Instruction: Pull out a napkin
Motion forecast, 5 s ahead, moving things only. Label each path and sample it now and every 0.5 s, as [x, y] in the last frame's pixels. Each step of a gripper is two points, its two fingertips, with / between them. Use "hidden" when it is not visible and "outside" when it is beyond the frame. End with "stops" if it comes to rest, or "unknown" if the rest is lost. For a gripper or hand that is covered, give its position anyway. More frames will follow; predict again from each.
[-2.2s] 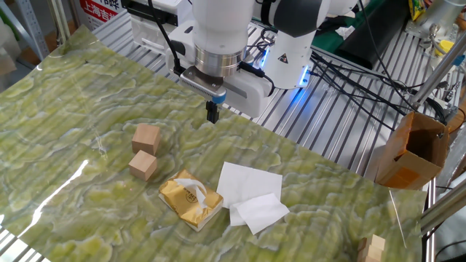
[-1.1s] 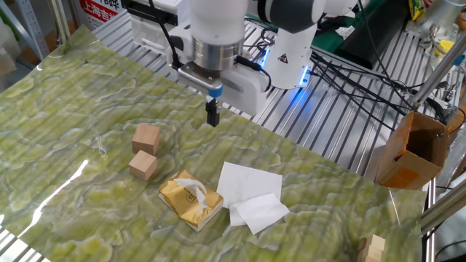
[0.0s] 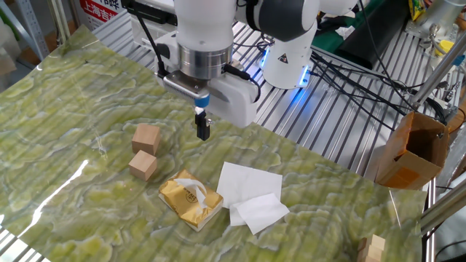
gripper: [202, 138]/[202, 138] [202, 138]/[202, 138] [202, 135]/[202, 135] [201, 135]/[201, 135] [201, 144]/[201, 144] [200, 152]/[200, 152] [200, 152]/[200, 152] [200, 152]/[200, 152] [184, 149]/[213, 172] [177, 167]/[206, 190] [178, 173]/[206, 195]

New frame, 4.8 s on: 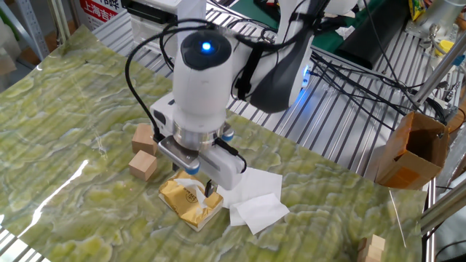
gripper: [177, 171]/[206, 193] [178, 176]/[206, 197] [180, 179]/[208, 200] [184, 181]/[211, 201] [185, 181]/[212, 202] [181, 181]/[209, 201] [181, 181]/[209, 201] [181, 181]/[209, 201] [191, 188]/[198, 194] [195, 191]/[195, 191] [195, 183]/[195, 183]

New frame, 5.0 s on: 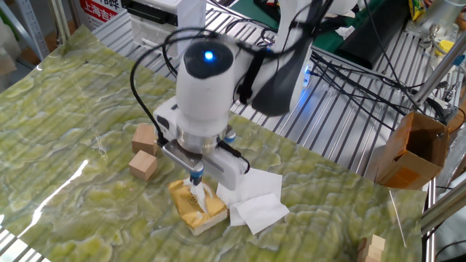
gold tissue pack: [197, 205] [195, 191] [200, 182] [196, 183] [197, 186] [197, 186] [198, 183] [195, 182] [194, 192] [194, 196] [194, 196]
white napkin: [198, 193] [197, 181] [199, 170] [197, 172] [197, 175] [196, 174] [197, 171] [196, 166] [197, 166] [209, 168] [236, 173]
gripper: [195, 183]/[195, 183] [195, 169]/[195, 169] [195, 155]/[195, 155] [195, 156]/[195, 156] [194, 160]/[194, 160] [194, 159]/[194, 159] [194, 154]/[194, 154] [191, 145]/[191, 145] [190, 141]/[190, 141] [203, 151]/[203, 151] [236, 156]/[236, 156]

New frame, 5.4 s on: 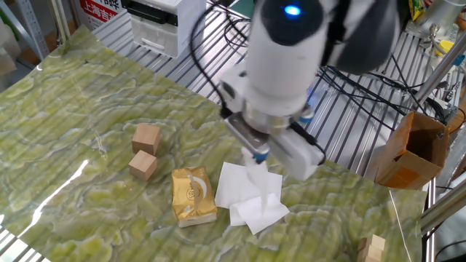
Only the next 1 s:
white napkin: [257, 176] [269, 205] [278, 213]

